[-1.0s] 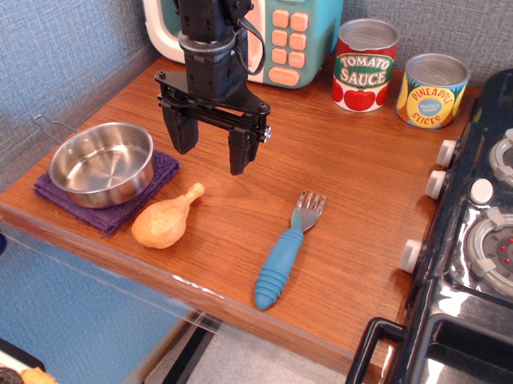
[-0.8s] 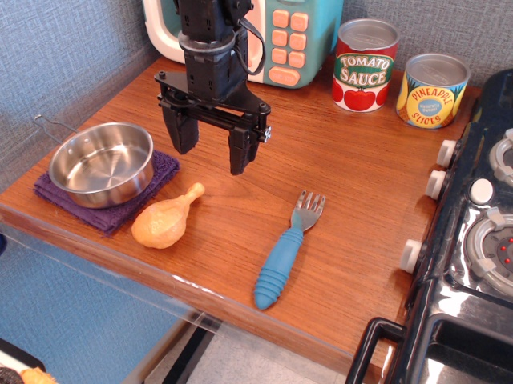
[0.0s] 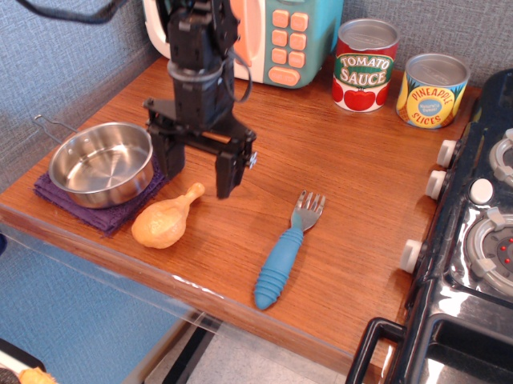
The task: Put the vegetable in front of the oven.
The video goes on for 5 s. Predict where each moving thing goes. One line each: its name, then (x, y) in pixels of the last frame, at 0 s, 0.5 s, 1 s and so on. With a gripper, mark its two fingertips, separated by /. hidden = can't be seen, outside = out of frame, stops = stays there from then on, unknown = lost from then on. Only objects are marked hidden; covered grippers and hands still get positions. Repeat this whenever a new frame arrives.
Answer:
orange toy chicken drumstick: (165, 220) (165, 220) (165, 220) (167, 220) (165, 223) (175, 196) (178, 99) (156, 87) (149, 100) (175, 109) (156, 114)
black robot gripper: (172, 176)/(224, 196) (160, 192)/(211, 211) (169, 203)/(216, 223) (199, 205)/(226, 216) (205, 207)/(225, 216) (212, 166)/(233, 173) (201, 70)/(222, 73) (175, 64)/(194, 65) (167, 78)/(185, 79) (158, 83)/(198, 85) (151, 56)/(200, 59)

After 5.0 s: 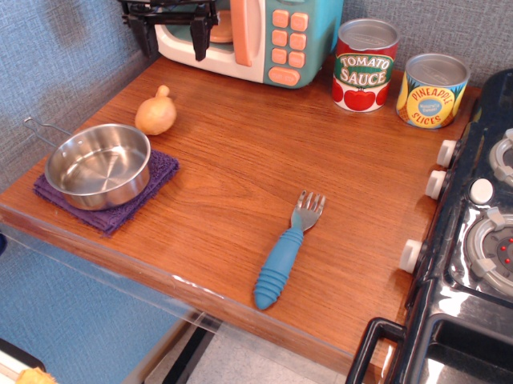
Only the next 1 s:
black robot gripper: (151, 56)/(200, 59) (164, 71)/(211, 80) (180, 81)/(226, 96)

